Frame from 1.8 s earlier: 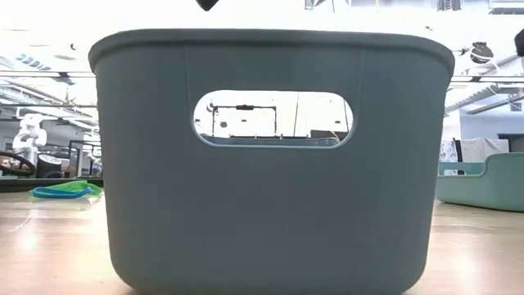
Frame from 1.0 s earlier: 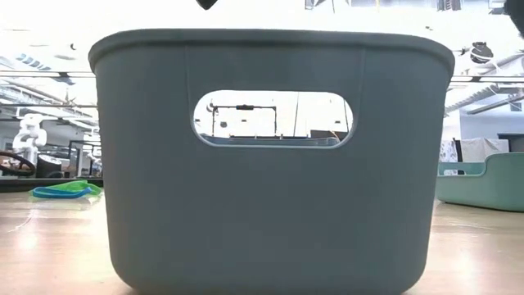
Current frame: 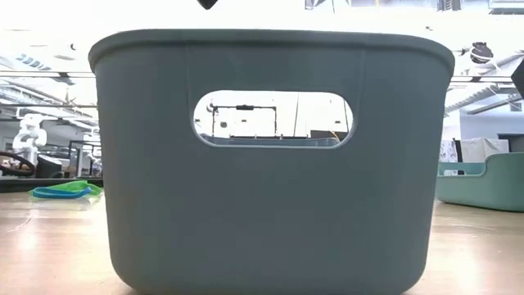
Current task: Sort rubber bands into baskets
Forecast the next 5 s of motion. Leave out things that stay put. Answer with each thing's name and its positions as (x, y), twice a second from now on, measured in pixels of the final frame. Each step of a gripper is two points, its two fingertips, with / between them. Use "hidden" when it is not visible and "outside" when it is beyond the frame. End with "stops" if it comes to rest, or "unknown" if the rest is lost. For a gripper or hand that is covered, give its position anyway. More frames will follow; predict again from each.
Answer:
grey plastic basket: (270, 161) (270, 161) (270, 161) (270, 161) (270, 161) (270, 161) (270, 161) (274, 159) (280, 156) stops
blue rubber band: hidden hidden hidden hidden (379, 3) (298, 16) (257, 37) (268, 78) (266, 108) hidden hidden
left gripper: (206, 10)/(209, 10) outside outside outside (315, 0)/(311, 2) (257, 11)/(259, 13) (225, 26)/(231, 27) (228, 50)/(246, 43) (217, 74)/(272, 51) (188, 57)/(259, 39) (135, 48)/(187, 40)
right gripper: (521, 94)/(522, 97) outside outside outside (377, 0)/(382, 2) (376, 12)/(382, 14) (371, 20)/(378, 22) (364, 22)/(371, 25) (360, 23)/(368, 26) (362, 25)/(371, 28) (364, 28)/(373, 30)

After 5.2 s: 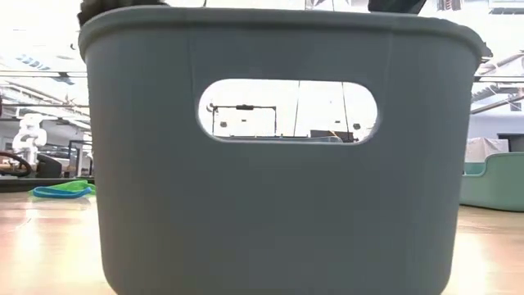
blue rubber band: (61, 193) (61, 193) (59, 192) (66, 179) (76, 161) hidden hidden (240, 110) (245, 122) hidden hidden
left gripper: (111, 49)/(151, 45) (55, 168)/(70, 165) (35, 198)/(42, 196) (50, 174)/(55, 173) (101, 110)/(106, 109) (153, 69)/(158, 69) (188, 67)/(193, 67) (201, 70)/(227, 60) (183, 70)/(247, 47) (176, 60)/(228, 46) (157, 111)/(187, 106)

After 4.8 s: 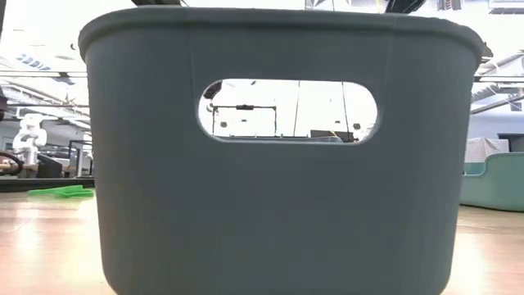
blue rubber band: hidden hidden hidden hidden hidden hidden hidden (224, 7) (193, 7) (247, 42) (253, 79)
left gripper: (164, 82)/(201, 74) (147, 156)/(168, 154) (146, 193)/(161, 191) (147, 195)/(154, 194) (149, 192)/(153, 192) (151, 179)/(154, 179) (165, 107)/(168, 107) (201, 41)/(205, 41) (187, 16)/(192, 16) (230, 32)/(235, 32) (242, 52)/(247, 52)
right gripper: (377, 29)/(386, 31) (352, 41)/(364, 43) (356, 48)/(368, 49) (356, 48)/(368, 49) (356, 47)/(368, 48) (353, 43)/(365, 45) (351, 38)/(362, 40) (353, 30)/(364, 32) (362, 25)/(372, 27) (445, 17)/(452, 18) (477, 42)/(485, 43)

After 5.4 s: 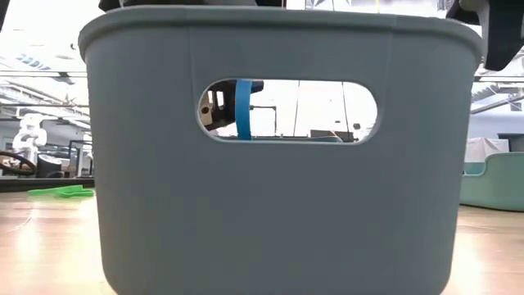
grey plastic basket: (280, 156) (222, 157) (210, 157) stops
blue rubber band: (243, 107) (206, 118) (190, 121) (183, 121) hidden hidden hidden hidden hidden hidden hidden
left gripper: (242, 67)/(247, 67) (204, 79)/(210, 79) (171, 73)/(213, 70) (170, 55)/(233, 51) (201, 50)/(248, 46) (219, 56)/(257, 52) (225, 61)/(262, 57) (221, 61)/(258, 57) (221, 61)/(258, 57) (251, 43)/(292, 38) (274, 28)/(319, 22)
right gripper: (488, 69)/(498, 70) (457, 78)/(466, 79) (442, 81)/(451, 82) (429, 85)/(438, 86) (411, 95)/(419, 95) (394, 144)/(409, 140) (388, 182)/(412, 182) (393, 193)/(408, 193) (404, 193)/(409, 193) (373, 117)/(377, 118) (345, 52)/(349, 54)

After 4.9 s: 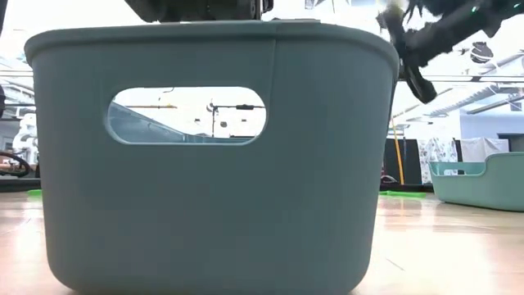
blue rubber band: hidden hidden (323, 26) (323, 26) (320, 27) (320, 27) (313, 28) (273, 43) (221, 83) (176, 123) hidden
left gripper: (274, 29)/(319, 22) (274, 26)/(319, 20) (274, 23)/(319, 19) (276, 24)/(320, 21) (278, 23)/(321, 20) (300, 15)/(320, 12) (310, 9)/(313, 7) (268, 21)/(272, 19) (214, 59)/(221, 57) (164, 68)/(218, 54) (187, 60)/(250, 47)
right gripper: (348, 57)/(352, 59) (331, 32)/(334, 33) (314, 6)/(317, 7) (315, 5)/(317, 7) (313, 8)/(315, 11) (315, 11)/(318, 14) (320, 10)/(326, 13) (326, 1)/(343, 0) (322, 7)/(337, 0) (326, 13)/(341, 3) (325, 17)/(341, 6)

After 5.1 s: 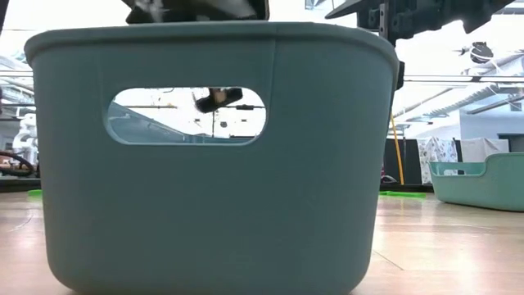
blue rubber band: hidden hidden hidden hidden hidden hidden hidden hidden (194, 36) (198, 9) (188, 11)
left gripper: (196, 57)/(258, 45) (248, 136)/(282, 127) (271, 178)/(293, 173) (281, 193)/(293, 191) (284, 195)/(291, 194) (269, 150)/(273, 149) (224, 70)/(229, 70) (174, 47)/(180, 47) (150, 22)/(156, 22) (150, 0)/(156, 0) (143, 0)/(150, 0)
right gripper: (325, 17)/(341, 7) (334, 37)/(347, 27) (337, 42)/(349, 32) stops

